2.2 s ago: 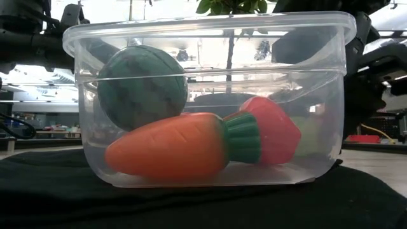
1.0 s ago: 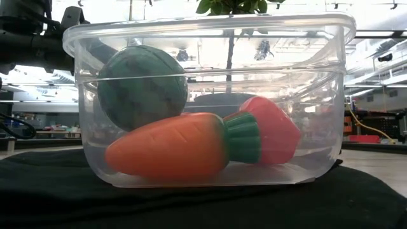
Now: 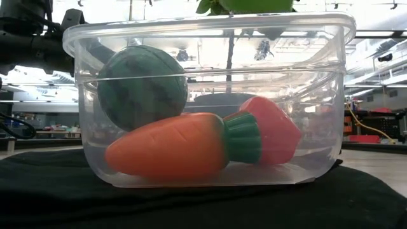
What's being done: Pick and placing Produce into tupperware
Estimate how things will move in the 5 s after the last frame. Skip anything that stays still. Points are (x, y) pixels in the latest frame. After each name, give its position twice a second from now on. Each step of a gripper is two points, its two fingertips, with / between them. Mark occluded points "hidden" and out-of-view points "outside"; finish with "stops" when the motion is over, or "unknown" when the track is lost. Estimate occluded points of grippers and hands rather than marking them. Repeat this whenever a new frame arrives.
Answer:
light green toy lime: (256, 1) (251, 8) (257, 8) (255, 15) (254, 30) (257, 42) (260, 59) (264, 75) (265, 79) stops
clear plastic container: (211, 99) (211, 99) (211, 99) (211, 99) (215, 100) (221, 101) stops
robot's right gripper: outside/(242, 18) outside/(236, 35) outside/(242, 32) outside/(242, 34) (279, 29)/(249, 68) (276, 23)/(241, 70) outside/(247, 31) (363, 55)/(360, 80) (333, 110)/(353, 122) (297, 87)/(310, 98) (285, 79)/(293, 90)

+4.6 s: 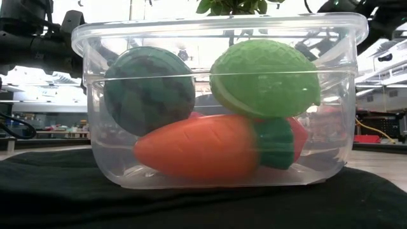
robot's left gripper: (131, 70)/(131, 64) (131, 70)/(131, 64) (139, 73)/(141, 68) (138, 78)/(140, 74) (138, 78)/(140, 74) (138, 79)/(141, 75) (138, 80)/(140, 75) (138, 80)/(140, 76) (138, 84)/(139, 80) stops
robot's right gripper: (294, 85)/(306, 96) (279, 76)/(286, 86) (255, 90)/(256, 97) (245, 96)/(239, 97) (249, 114)/(243, 114) (254, 112)/(251, 114) (256, 112)/(250, 113) (262, 122)/(254, 122) (255, 124)/(249, 127) (243, 121)/(238, 127) (238, 123)/(232, 131)

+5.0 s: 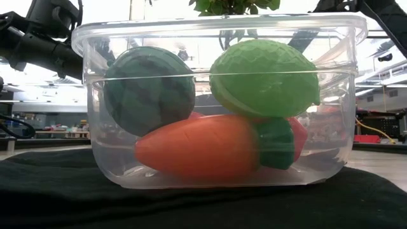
robot's right gripper: (238, 123)/(232, 131) (235, 130)/(228, 137) (235, 132)/(230, 137) (246, 121)/(245, 127) (284, 96)/(286, 102) (308, 44)/(312, 53) outside outside outside outside outside

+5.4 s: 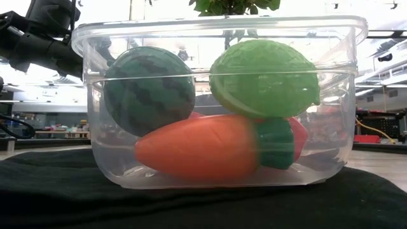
dark green toy cucumber: hidden (301, 13) (262, 20) (230, 27) (219, 62) (217, 74) (215, 87) stops
robot's right gripper: outside outside (276, 10)/(279, 30) (247, 15)/(243, 34) (240, 45)/(235, 62) (238, 48)/(233, 65) (235, 45)/(231, 69) (269, 9)/(266, 33) outside/(340, 5) outside (355, 20)/(355, 21)

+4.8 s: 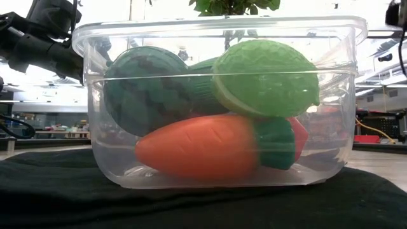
robot's right gripper: outside (352, 34)/(352, 34) (356, 31)/(356, 31) (356, 38)/(356, 38) (349, 39)/(349, 39) (341, 42)/(341, 42) (330, 39)/(330, 39) (321, 44)/(321, 44) (319, 55)/(319, 55) (308, 76)/(308, 76) (309, 52)/(309, 52)

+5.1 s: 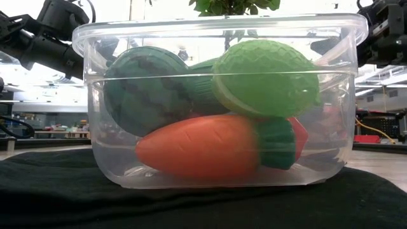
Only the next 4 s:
robot's left gripper: (138, 90)/(141, 85) (137, 91)/(140, 86) (142, 83)/(145, 79) (147, 77)/(148, 74) (147, 8)/(148, 7) outside outside outside outside
robot's right gripper: (311, 47)/(311, 47) (321, 34)/(321, 34) (322, 36)/(322, 36) (316, 53)/(315, 54) stops

